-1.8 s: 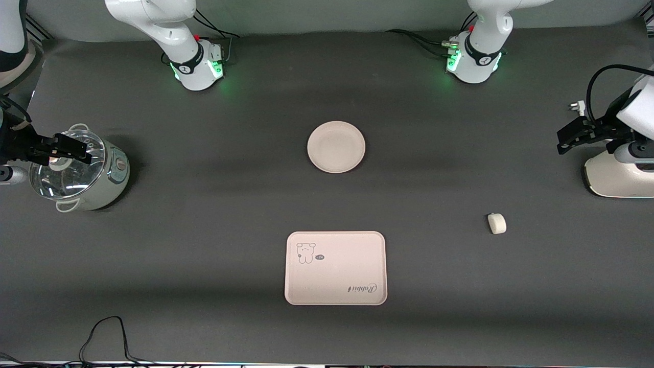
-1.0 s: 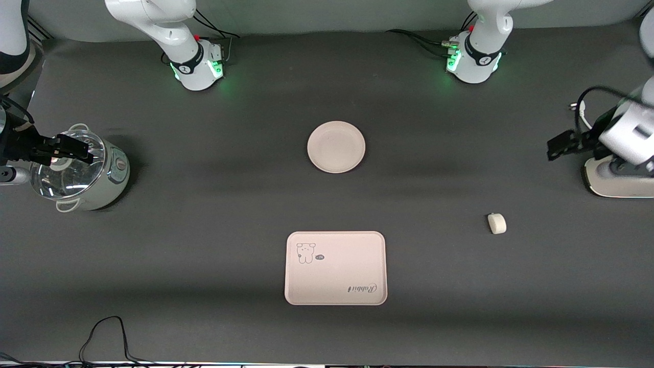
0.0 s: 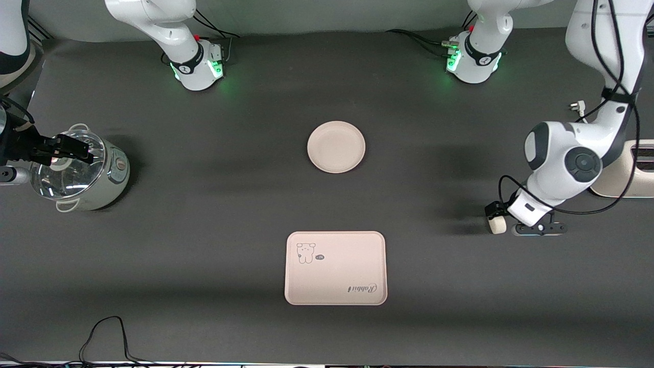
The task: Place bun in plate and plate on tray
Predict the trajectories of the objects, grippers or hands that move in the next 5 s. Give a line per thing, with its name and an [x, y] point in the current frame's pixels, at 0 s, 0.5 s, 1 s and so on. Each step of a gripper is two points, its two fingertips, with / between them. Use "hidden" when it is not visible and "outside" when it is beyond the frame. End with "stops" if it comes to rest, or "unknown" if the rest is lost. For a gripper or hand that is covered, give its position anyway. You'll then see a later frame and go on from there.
small white bun: [497, 223] [497, 223] [497, 223] [497, 224] [484, 204] [466, 177] [432, 147] [367, 116] [349, 130] [344, 136] [339, 142]
robot's left gripper: [491, 216]/[520, 216] [485, 218]/[513, 217] [487, 221]/[511, 219] [493, 222]/[502, 221] [498, 221]/[508, 220] [483, 184]/[494, 185] [424, 139]/[436, 140] [361, 108]/[372, 109] [341, 128]/[351, 128] [336, 143]/[345, 142] [331, 144]/[344, 142]

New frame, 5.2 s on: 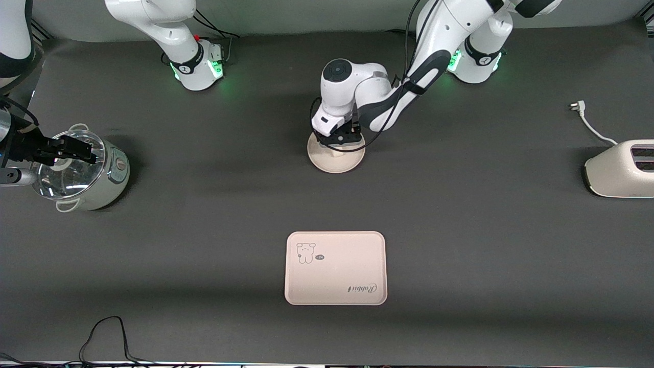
robot's left gripper: [327, 144]/[348, 142] [325, 152]/[350, 149] [329, 177]/[360, 176] [379, 202]/[413, 204] [469, 189]/[509, 195] [526, 159]/[570, 165] [536, 133]/[580, 136] [538, 131]/[582, 135] [537, 133]/[580, 137] [533, 139]/[575, 143] [537, 145]/[580, 148]
robot's right gripper: [55, 162]/[93, 160] [58, 162]/[96, 160] [72, 162]/[111, 157] [95, 159]/[134, 153] [162, 143]/[199, 137] [240, 116]/[276, 110] [270, 97]/[305, 90] [277, 106]/[309, 100] [282, 127]/[310, 123] [296, 144]/[320, 141] [296, 153]/[320, 151]

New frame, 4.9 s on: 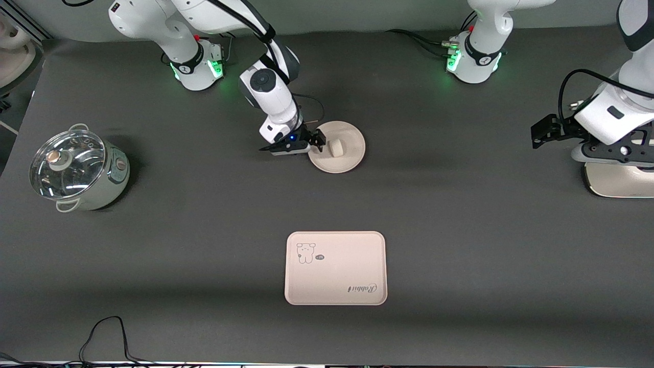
small white bun: [335, 147] [335, 147] [337, 151] [338, 153] [341, 154] [336, 159] [341, 212] [343, 243] [343, 255] [343, 263] [342, 263]
round cream plate: [336, 147] [336, 147] [337, 152] [338, 154] [340, 154] [335, 159] [340, 212] [342, 243] [342, 255] [342, 264] [342, 264]
robot's right gripper: [296, 153]/[320, 150] [299, 155]/[318, 153] [307, 155]/[311, 155] [310, 156]/[311, 155] [310, 155]/[311, 155] [303, 158]/[305, 158] [306, 207]/[307, 208] [312, 250]/[313, 251] [313, 257]/[314, 257] [312, 256]/[313, 257] [306, 256]/[321, 260]

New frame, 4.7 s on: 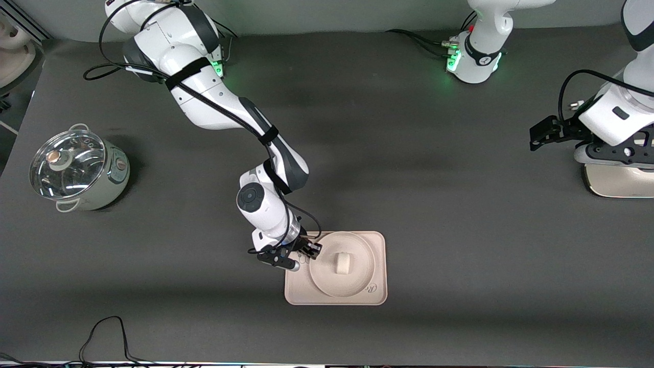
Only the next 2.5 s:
robot's left gripper: [534, 147]/[576, 150] [534, 147]/[576, 150] [539, 147]/[581, 150] [558, 141]/[601, 141] [560, 141]/[602, 140] unknown
robot's right gripper: [311, 256]/[315, 257] [295, 251]/[318, 257] [241, 236]/[273, 239] [121, 191]/[158, 188] [68, 172]/[106, 166] unknown

